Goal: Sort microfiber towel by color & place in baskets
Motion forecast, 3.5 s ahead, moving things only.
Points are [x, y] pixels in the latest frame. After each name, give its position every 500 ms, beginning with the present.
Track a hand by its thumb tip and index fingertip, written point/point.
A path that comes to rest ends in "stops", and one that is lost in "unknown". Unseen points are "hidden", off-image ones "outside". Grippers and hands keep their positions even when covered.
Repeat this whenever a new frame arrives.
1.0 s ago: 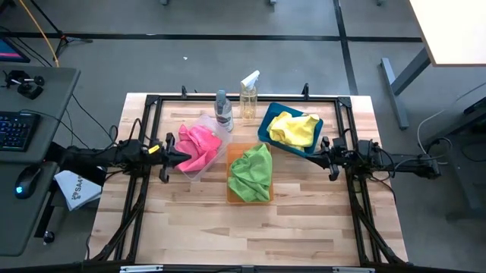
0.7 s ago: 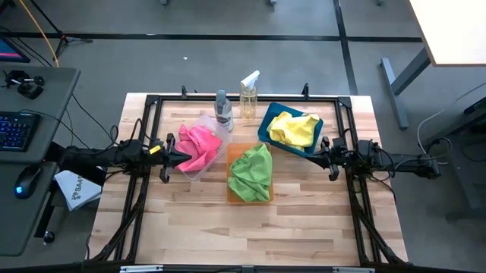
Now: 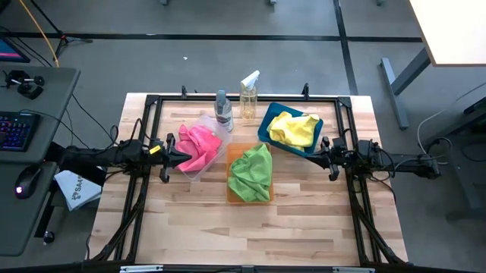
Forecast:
human hand: outside [2, 202]/[26, 190] [4, 191]/[23, 177] [7, 183]/[21, 169] [9, 182]/[21, 170] stops

